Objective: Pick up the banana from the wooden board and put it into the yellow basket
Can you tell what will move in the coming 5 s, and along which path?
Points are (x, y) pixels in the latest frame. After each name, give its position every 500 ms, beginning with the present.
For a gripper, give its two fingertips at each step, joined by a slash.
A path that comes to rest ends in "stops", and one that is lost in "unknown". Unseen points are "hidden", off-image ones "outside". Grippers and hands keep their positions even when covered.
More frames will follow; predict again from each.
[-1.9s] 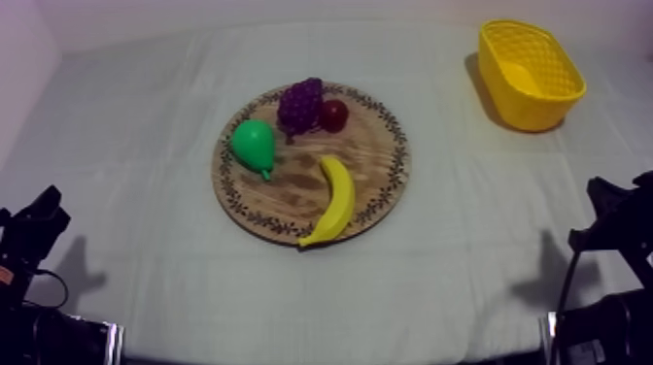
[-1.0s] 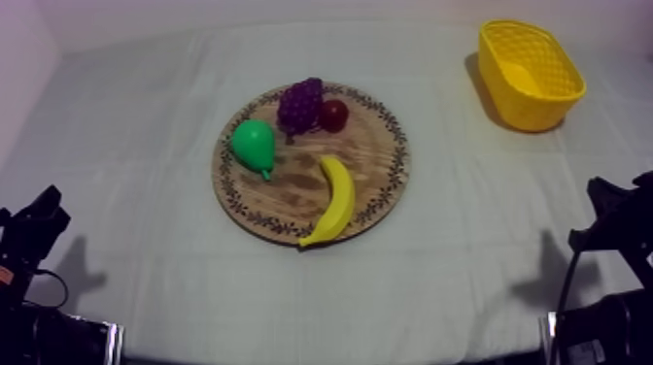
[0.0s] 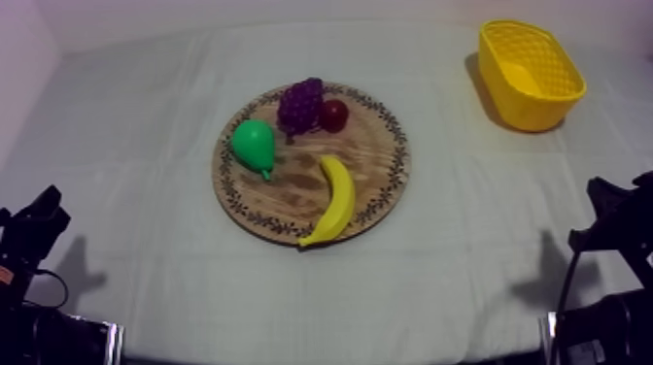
robot's right gripper: (592, 185)/(592, 184) (589, 187)/(589, 187) (596, 153)/(596, 153) (564, 76)/(565, 76) (454, 111)/(457, 111) (388, 178)/(410, 174) (350, 203)/(416, 175) (331, 199)/(395, 173) (313, 200)/(372, 178) (314, 202)/(367, 179) (332, 194)/(360, 181)

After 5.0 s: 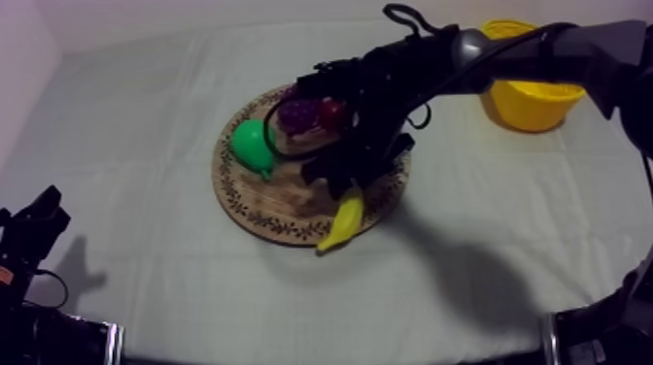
yellow banana: (344, 205) (351, 188) (410, 46) (517, 14) (542, 42) (538, 58) (533, 73) (530, 82) stops
robot's right gripper: (332, 194)/(360, 181) (339, 179)/(357, 169) (397, 46)/(415, 47) (509, 7)/(525, 13) (535, 37)/(550, 42) (528, 55)/(543, 59) (521, 62)/(536, 66) (515, 57)/(540, 65) (563, 50)/(565, 51) (589, 76)/(589, 76) (585, 154)/(586, 154)

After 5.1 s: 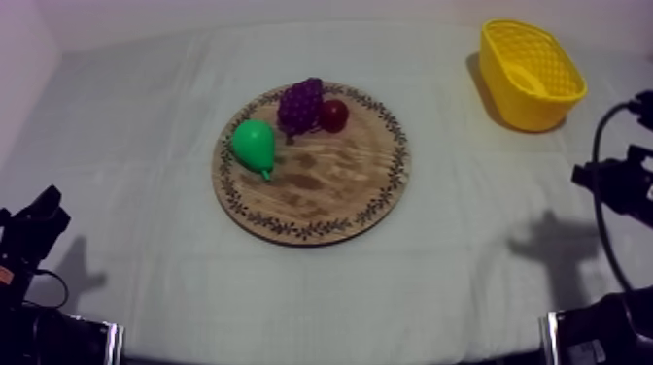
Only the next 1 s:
robot's right gripper: (586, 167)/(587, 167) (594, 195)/(595, 195) (598, 188)/(598, 188)

